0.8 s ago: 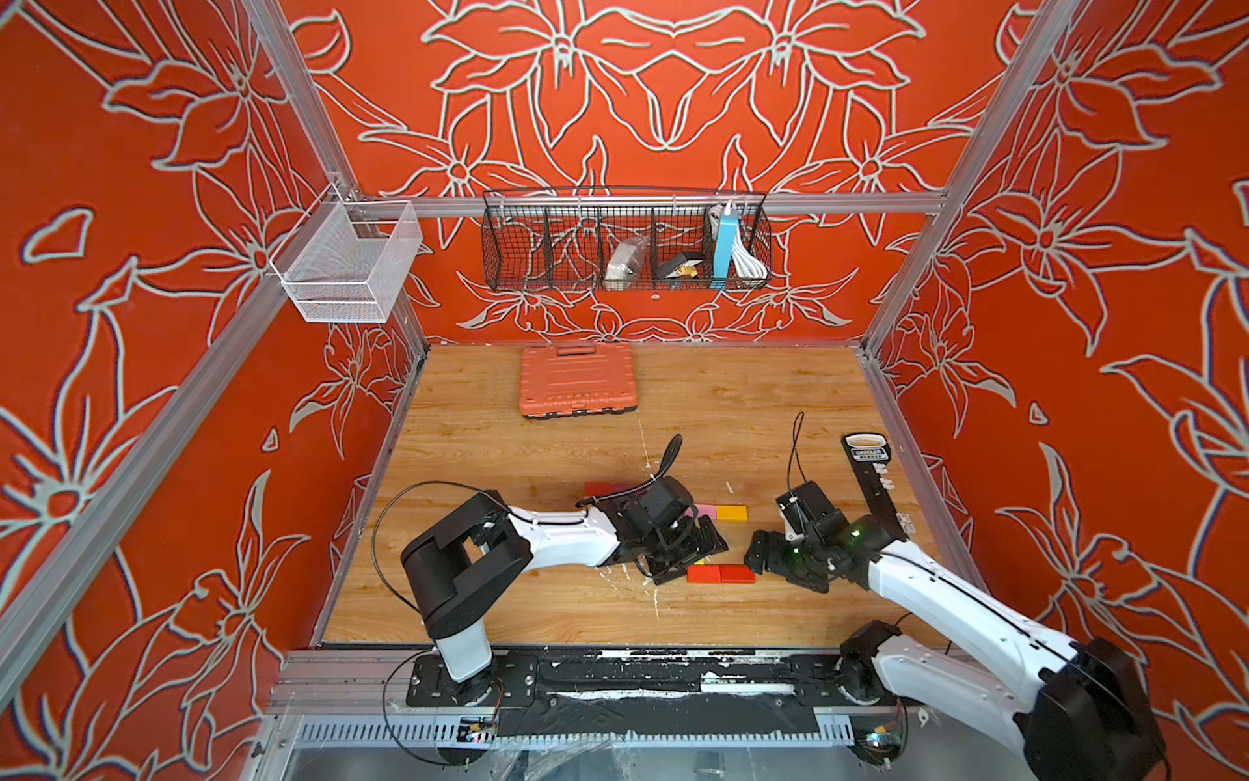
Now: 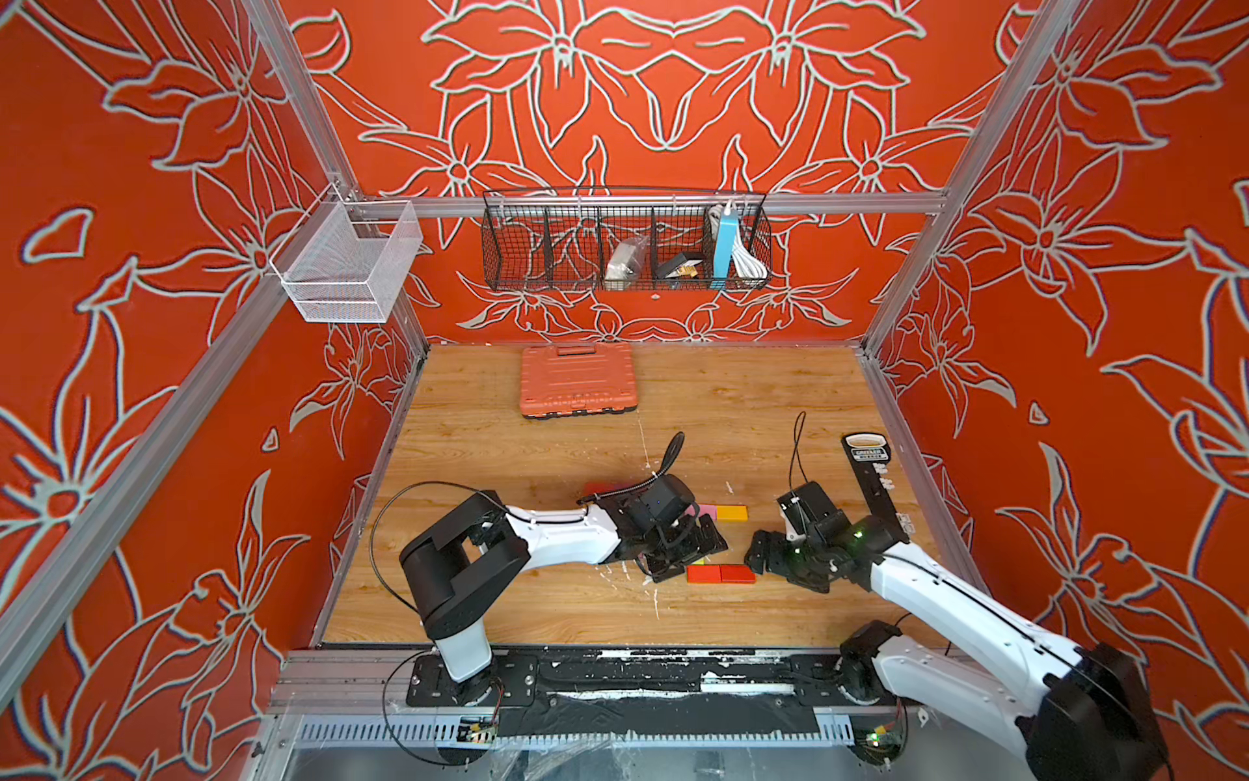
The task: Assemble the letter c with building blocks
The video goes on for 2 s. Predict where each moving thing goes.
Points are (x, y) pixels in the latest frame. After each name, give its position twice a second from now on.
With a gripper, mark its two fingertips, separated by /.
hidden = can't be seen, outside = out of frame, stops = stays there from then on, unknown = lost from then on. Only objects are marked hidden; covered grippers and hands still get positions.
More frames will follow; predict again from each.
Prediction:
left gripper: (691, 566)/(724, 545) (619, 461)/(630, 437) (525, 463)/(513, 424) (525, 492)/(520, 458) (533, 496)/(529, 465)
right gripper: (747, 566)/(755, 537) (755, 515)/(765, 484) (802, 467)/(810, 435) (791, 483)/(792, 453) (796, 486)/(798, 458)

